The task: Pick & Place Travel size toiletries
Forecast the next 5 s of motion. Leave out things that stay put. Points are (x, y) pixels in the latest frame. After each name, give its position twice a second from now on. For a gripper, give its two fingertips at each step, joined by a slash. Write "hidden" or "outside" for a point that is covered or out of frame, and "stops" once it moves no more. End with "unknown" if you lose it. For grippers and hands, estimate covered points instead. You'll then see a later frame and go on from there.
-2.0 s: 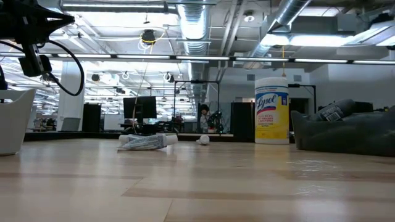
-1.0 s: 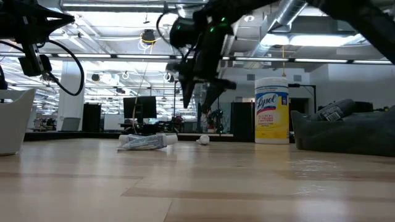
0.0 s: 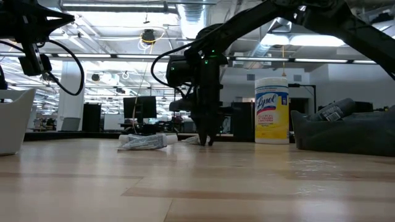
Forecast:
small white toothpaste tube: (196, 141) (228, 92) (260, 43) hidden hidden hidden hidden hidden hidden hidden hidden
robot's right gripper: (205, 143)/(209, 143) (210, 128)/(213, 128) (252, 57)/(256, 58) outside outside outside outside (327, 40)/(340, 55) (179, 67)/(185, 75) (157, 105)/(159, 106) (170, 141)/(169, 139)

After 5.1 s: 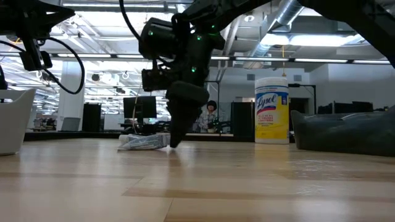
blue-printed white toothpaste tube: (149, 142) (149, 142) (165, 110) (206, 60) hidden hidden hidden hidden hidden hidden hidden
robot's right gripper: (172, 144)/(171, 141) (176, 147)/(176, 146) (193, 116)/(193, 116) (296, 33)/(295, 36) outside outside outside outside (179, 43)/(193, 54) (175, 73)/(187, 81) (157, 113)/(174, 122)

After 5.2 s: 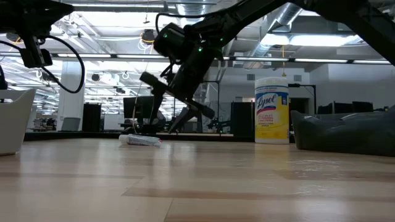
white toothpaste tube with red mark: (140, 140) (140, 140) (140, 140) (140, 140) (140, 140) (136, 140) (135, 141) (138, 141) (141, 141) (145, 141) (159, 141)
robot's right gripper: (152, 120)/(169, 129) (145, 127)/(162, 135) (140, 124)/(154, 128) (147, 132)/(159, 130) (156, 145)/(167, 141) (159, 145)/(163, 144) (164, 147)/(164, 147) (137, 100)/(146, 104) (133, 119)/(149, 125) (134, 142)/(152, 145) (147, 142)/(157, 143)

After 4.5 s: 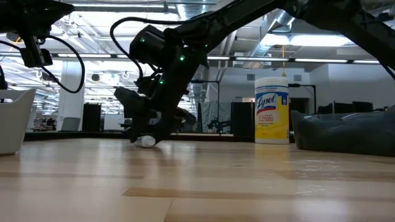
white toothpaste tube with red mark: (145, 141) (159, 141) (187, 125) (181, 138) (175, 147) (175, 147) (176, 147) (178, 147) (179, 147) (233, 112) hidden
robot's right gripper: (134, 142)/(152, 145) (147, 142)/(157, 143) (155, 113)/(163, 117) (228, 87)/(233, 90) (190, 99)/(211, 107) (181, 125)/(202, 131) (180, 139)/(202, 145) (189, 156)/(205, 158) (205, 165)/(209, 166) (225, 123)/(229, 124) outside

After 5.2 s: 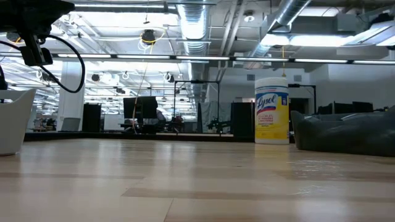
robot's left gripper: (73, 7)/(73, 6) (73, 6)/(73, 6) (73, 6)/(73, 6) (73, 6)/(73, 6) (73, 6)/(73, 6) (77, 9)/(77, 9) (77, 8)/(77, 8) (77, 8)/(77, 8) (77, 8)/(77, 8) (77, 9)/(77, 8) (78, 14)/(78, 14)
robot's right gripper: outside outside outside outside outside outside (311, 6)/(311, 6) (319, 3)/(319, 3) (311, 51)/(311, 51) (310, 55)/(310, 55) (306, 58)/(306, 58)

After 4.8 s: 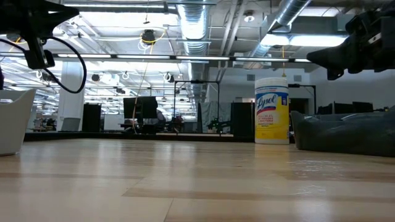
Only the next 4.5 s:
robot's left gripper: (78, 11)/(78, 11) (78, 19)/(78, 19) outside outside (68, 24)/(68, 24) (68, 26)/(68, 26) (69, 32)/(69, 32) (70, 38)/(70, 38) stops

